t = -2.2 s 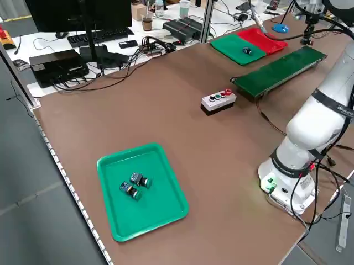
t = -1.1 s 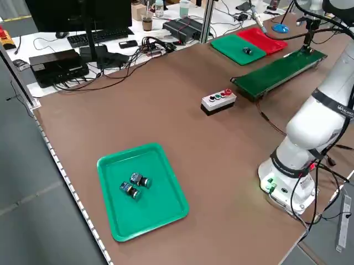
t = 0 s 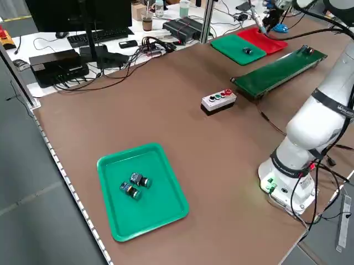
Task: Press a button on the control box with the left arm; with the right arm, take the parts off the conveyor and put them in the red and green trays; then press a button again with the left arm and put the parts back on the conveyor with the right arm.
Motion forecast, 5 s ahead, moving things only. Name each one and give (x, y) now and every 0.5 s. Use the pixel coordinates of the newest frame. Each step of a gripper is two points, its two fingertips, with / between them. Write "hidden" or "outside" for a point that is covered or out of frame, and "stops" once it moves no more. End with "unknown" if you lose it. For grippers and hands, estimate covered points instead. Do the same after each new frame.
green-capped push-button part: (248, 51) (248, 51) (248, 51) (248, 51) (248, 51) (248, 51) (248, 51) (249, 51) (251, 52) (256, 54) (262, 56)
black two-finger gripper: (259, 32)/(263, 31) (253, 39)/(258, 37) (248, 45)/(253, 44) (244, 50)/(250, 48) (244, 51)/(249, 49) (244, 51)/(248, 49) (244, 52)/(248, 50) (245, 52)/(249, 50) (247, 53)/(251, 51) (253, 55)/(256, 53) (258, 58)/(262, 55)

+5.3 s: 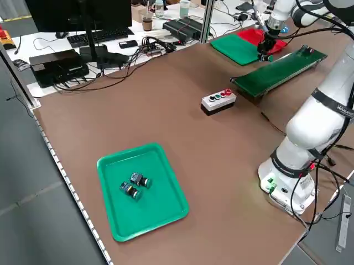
green-capped push-button part: (265, 57) (269, 58) (270, 60) (269, 63) (268, 66) (269, 68) stops
black two-finger gripper: (262, 59)/(265, 56) (265, 59)/(268, 57) (266, 62)/(269, 59) (265, 65)/(269, 62) (265, 68)/(268, 65) (261, 62)/(266, 59) (257, 53)/(264, 51) outside outside outside outside

